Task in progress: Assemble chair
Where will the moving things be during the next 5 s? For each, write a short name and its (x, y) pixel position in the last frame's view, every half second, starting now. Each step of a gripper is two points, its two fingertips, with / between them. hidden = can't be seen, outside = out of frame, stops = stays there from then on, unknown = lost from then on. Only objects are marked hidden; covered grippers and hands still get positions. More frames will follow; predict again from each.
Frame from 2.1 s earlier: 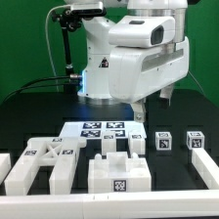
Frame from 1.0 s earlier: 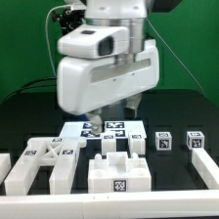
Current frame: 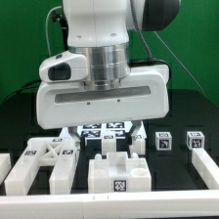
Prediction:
white chair seat: (119, 175) (119, 175) (122, 174) (130, 174) (137, 173) (148, 174) (165, 177) (181, 180) stops
gripper: (85, 149)/(125, 145) (83, 162)/(121, 157) (87, 172)/(125, 167) (96, 171)/(117, 169) (106, 170)/(107, 170) (108, 170)/(110, 170) (137, 175)/(139, 175) (148, 178)/(150, 178) (144, 179)/(154, 179) (129, 181)/(169, 177) (129, 181)/(170, 177)

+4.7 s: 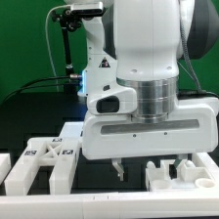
white chair leg: hidden (137, 142) (137, 142) (137, 142) (137, 142) (137, 142) (137, 142) (137, 142) (137, 142) (138, 140) (141, 130)
gripper: (129, 181)/(170, 177) (128, 177)/(169, 174) (128, 144)/(167, 141) (130, 136)/(166, 135) (127, 130)/(161, 129) (119, 133)/(152, 131) (122, 138)/(154, 137) (124, 139)/(155, 139) (126, 141)/(156, 141) (134, 141)/(148, 141) (135, 137)/(148, 137)

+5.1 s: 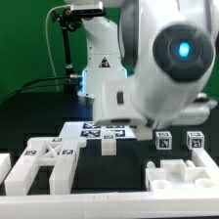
white chair leg: (141, 128) (153, 117) (165, 109) (182, 115) (198, 121) (203, 134) (206, 149) (208, 159) (208, 162) (206, 163) (206, 164)
gripper: (136, 130)/(150, 129) (144, 112)/(159, 111) (161, 98)/(178, 96) (166, 101)/(184, 99) (191, 105)/(209, 103) (193, 121)/(211, 118) (195, 135)/(213, 132) (197, 141)/(215, 138) (197, 145)/(214, 143) (188, 146)/outside (184, 147)/outside

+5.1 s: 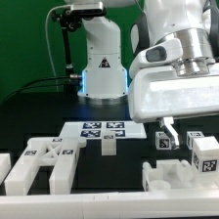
gripper: (184, 147)/outside (183, 146)/outside (191, 145)/outside (181, 156)/outside (192, 155)/(215, 155) (197, 153)/(217, 157) (196, 150)/(213, 156) (203, 147)/(214, 154) (194, 146)/outside (189, 149)/outside (193, 151)/outside

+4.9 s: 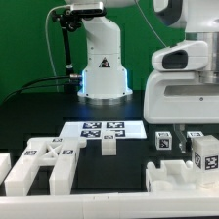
gripper: (192, 151)/outside (202, 151)/outside (204, 151)/outside (202, 148)/outside (188, 153)/outside (194, 155)/outside (202, 154)/outside (197, 154)/(215, 158) (196, 153)/(211, 159) (188, 153)/outside (185, 155)/outside

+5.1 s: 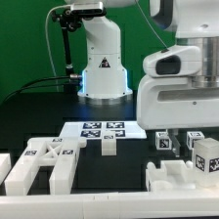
gripper: (187, 156)/outside (196, 155)/outside (199, 153)/(217, 156) (202, 152)/(216, 158) (189, 154)/outside (187, 156)/outside (198, 158)/outside (200, 156)/outside (200, 156)/(214, 161) (194, 154)/outside (189, 157)/outside

